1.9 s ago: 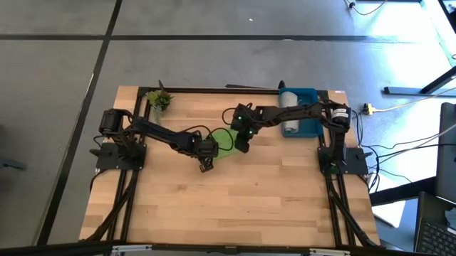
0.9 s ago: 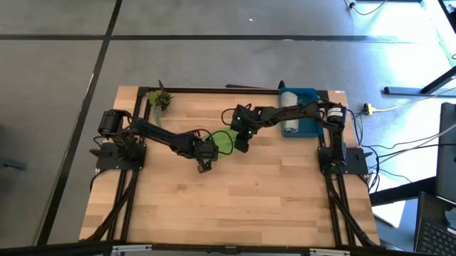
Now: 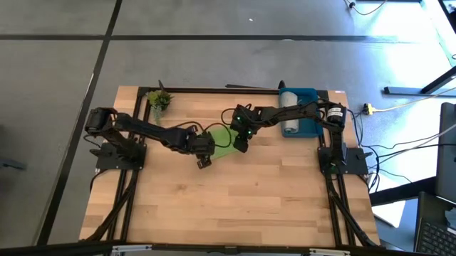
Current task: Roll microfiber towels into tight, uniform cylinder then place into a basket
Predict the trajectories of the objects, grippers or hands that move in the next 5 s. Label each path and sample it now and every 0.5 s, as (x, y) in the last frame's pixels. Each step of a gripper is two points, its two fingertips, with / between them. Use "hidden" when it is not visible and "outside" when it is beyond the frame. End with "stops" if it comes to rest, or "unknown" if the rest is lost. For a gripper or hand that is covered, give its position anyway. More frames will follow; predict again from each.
robot's left gripper: (205, 145)/(207, 149) (212, 149)/(213, 153) (212, 152)/(214, 156) (212, 150)/(213, 154) (212, 150)/(213, 154) (212, 150)/(213, 154) (212, 150)/(213, 154) (211, 152)/(212, 157) (210, 156)/(211, 160) (210, 156)/(211, 161) (213, 146)/(214, 150)
robot's right gripper: (234, 145)/(236, 140) (234, 142)/(236, 136) (238, 136)/(240, 130) (237, 148)/(235, 140) (234, 151)/(232, 143) (235, 150)/(233, 144) (235, 150)/(235, 150) (234, 155)/(234, 155) (233, 149)/(233, 148) (235, 143)/(235, 143) (236, 141)/(237, 141)

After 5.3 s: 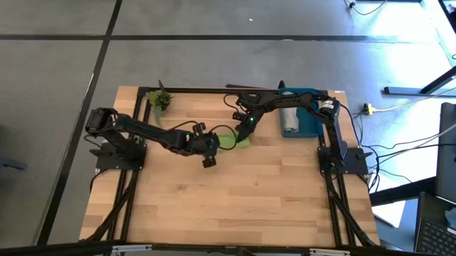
robot's right gripper: (237, 142)/(237, 142) (237, 142)/(237, 142) (237, 142)/(237, 142) (237, 142)/(237, 142) (236, 141)/(238, 139) (246, 131)/(248, 127) (240, 149)/(238, 143) (238, 144)/(237, 138) stops

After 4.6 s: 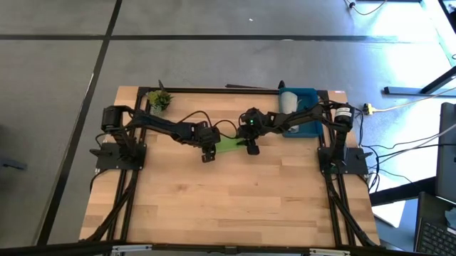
green microfiber towel: (229, 144) (229, 144) (229, 144) (229, 142) (230, 139) (230, 137) (234, 134) (231, 139) (228, 145) stops
robot's left gripper: (212, 142)/(213, 146) (211, 143)/(212, 147) (211, 143)/(212, 147) (211, 143)/(212, 147) (213, 140)/(214, 144) (212, 140)/(214, 144) (220, 135)/(222, 138) (211, 143)/(212, 147) (211, 148)/(212, 151) stops
robot's right gripper: (239, 146)/(238, 140) (238, 141)/(237, 136) (238, 154)/(235, 148) (237, 159)/(235, 153) (237, 159)/(235, 153) (237, 159)/(235, 153) (237, 159)/(235, 153) (238, 154)/(236, 148) (238, 155)/(236, 147) (234, 157)/(232, 145) (234, 157)/(232, 144)

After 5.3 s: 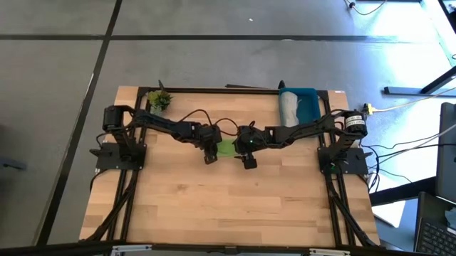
green microfiber towel: (229, 147) (228, 153) (228, 153) (229, 153) (230, 152) (230, 152) (231, 152) (234, 148) (248, 131) (275, 111) (298, 107)
robot's left gripper: (214, 148)/(215, 152) (215, 152)/(215, 156) (215, 152)/(216, 156) (216, 152)/(216, 156) (220, 151)/(221, 155) (221, 151)/(222, 155) (221, 151)/(222, 156) (217, 149)/(218, 153) (207, 135)/(209, 140) stops
robot's right gripper: (235, 157)/(233, 144) (234, 157)/(233, 144) (234, 158)/(232, 146) (234, 161)/(233, 150) (234, 157)/(234, 154) (234, 158)/(234, 157) (234, 157)/(234, 156) (235, 156)/(235, 155) (248, 137)/(248, 136) (279, 113)/(280, 112) (303, 111)/(304, 111)

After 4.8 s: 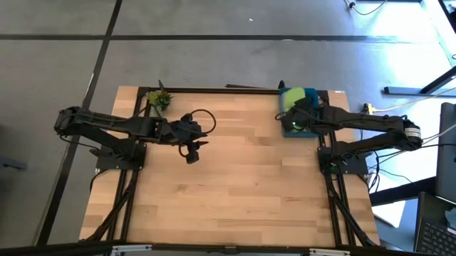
green microfiber towel: (296, 106) (301, 107) (302, 113) stops
robot's right gripper: (297, 111)/(298, 111) (302, 109)/(303, 109) (301, 115)/(302, 114) (296, 116)/(303, 115) (294, 114)/(304, 112) (294, 116)/(304, 115) (290, 119)/(300, 118) stops

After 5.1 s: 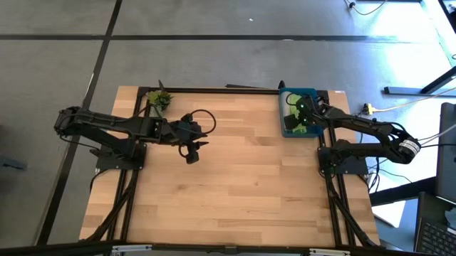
robot's left gripper: (207, 137)/(208, 143) (207, 137)/(208, 143) (207, 137)/(208, 143) (207, 137)/(208, 143) (207, 137)/(208, 142) (207, 137)/(208, 142) (207, 137)/(208, 142) (207, 137)/(208, 142) (209, 135)/(210, 140) (195, 128)/(195, 129) (186, 130)/(186, 130)
robot's right gripper: (290, 119)/(300, 117) (290, 119)/(299, 117) (290, 119)/(300, 117) (288, 121)/(303, 117) (290, 116)/(304, 113) (294, 115)/(308, 113) (280, 114)/(290, 106) (275, 115)/(280, 106) (277, 120)/(277, 119) (282, 126)/(282, 126) (279, 144)/(279, 144)

